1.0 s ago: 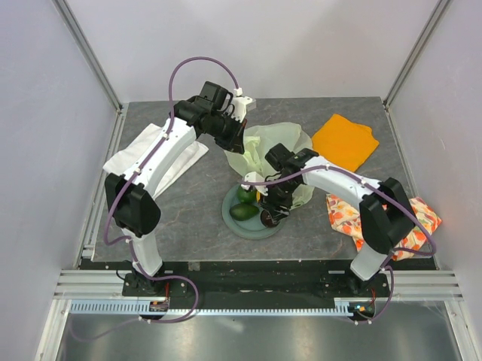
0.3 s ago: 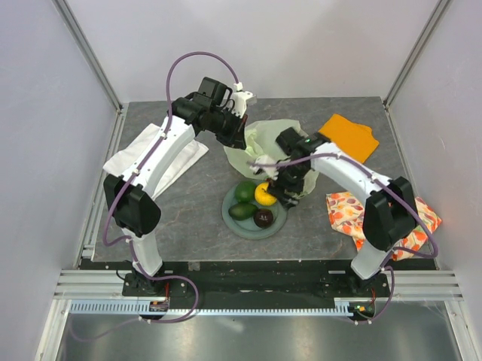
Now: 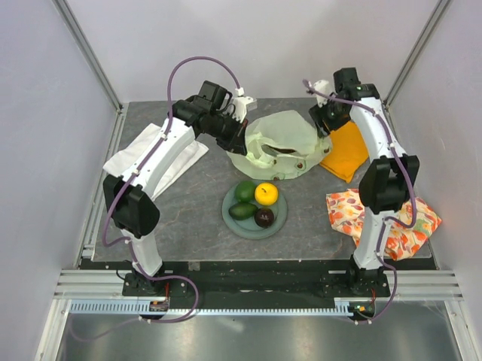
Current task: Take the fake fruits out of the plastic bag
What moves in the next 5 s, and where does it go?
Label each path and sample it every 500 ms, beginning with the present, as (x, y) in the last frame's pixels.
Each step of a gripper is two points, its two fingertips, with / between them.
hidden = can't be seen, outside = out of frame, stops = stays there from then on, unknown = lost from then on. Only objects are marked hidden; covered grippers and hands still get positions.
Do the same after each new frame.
pale green plastic bag: (280, 145) (276, 141) (276, 142) (276, 140) (277, 136) (280, 126) (280, 125) (276, 136) (276, 143) (276, 144) (279, 146)
bunch of red grapes: (282, 147) (281, 142) (281, 142) (281, 139) (279, 135) (281, 124) (283, 122) (282, 131) (280, 139) (280, 140) (285, 135)
robot's left gripper: (247, 153)/(247, 153) (245, 159)/(245, 159) (245, 159)/(245, 159) (244, 160)/(244, 160) (245, 161)/(245, 161) (245, 156)/(245, 156) (231, 134)/(231, 134) (230, 123)/(230, 123) (237, 130)/(237, 130) (239, 142)/(239, 142) (241, 135)/(241, 135)
robot's right gripper: (318, 137)/(330, 129) (289, 131)/(305, 116) (268, 149)/(274, 142) (273, 143)/(287, 133) (282, 148)/(295, 138) (282, 132)/(285, 131) (286, 132)/(288, 130) (286, 143)/(288, 141) (282, 138)/(296, 130) (281, 145)/(291, 139) (281, 127)/(284, 125)

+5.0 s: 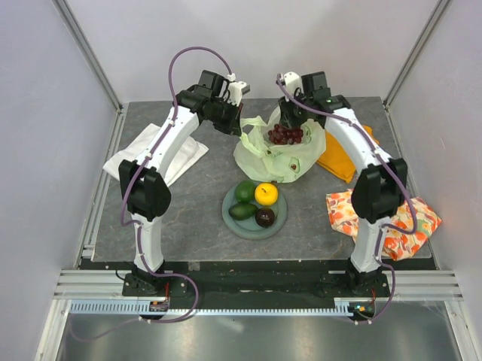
bunch of red grapes: (285, 135) (285, 134) (267, 187) (253, 198) (253, 202) (249, 209) (252, 212) (254, 211) (255, 215) stops
robot's left gripper: (241, 134)/(241, 134) (241, 129)/(241, 129) (238, 128)/(238, 128) (234, 127)/(234, 127) (233, 129)/(233, 129) (232, 128)/(232, 128) (231, 127)/(231, 127) (231, 128)/(231, 128) (232, 129)/(232, 129) (234, 129)/(234, 129) (237, 123)/(237, 123)
robot's right gripper: (281, 124)/(284, 122) (280, 119)/(283, 117) (261, 170)/(262, 166) (243, 192)/(243, 187) (243, 196)/(242, 192) (240, 203)/(238, 198) (244, 207)/(243, 203) (246, 204)/(245, 200) (249, 209)/(246, 192) (247, 185)/(249, 160) (294, 129)/(318, 112)

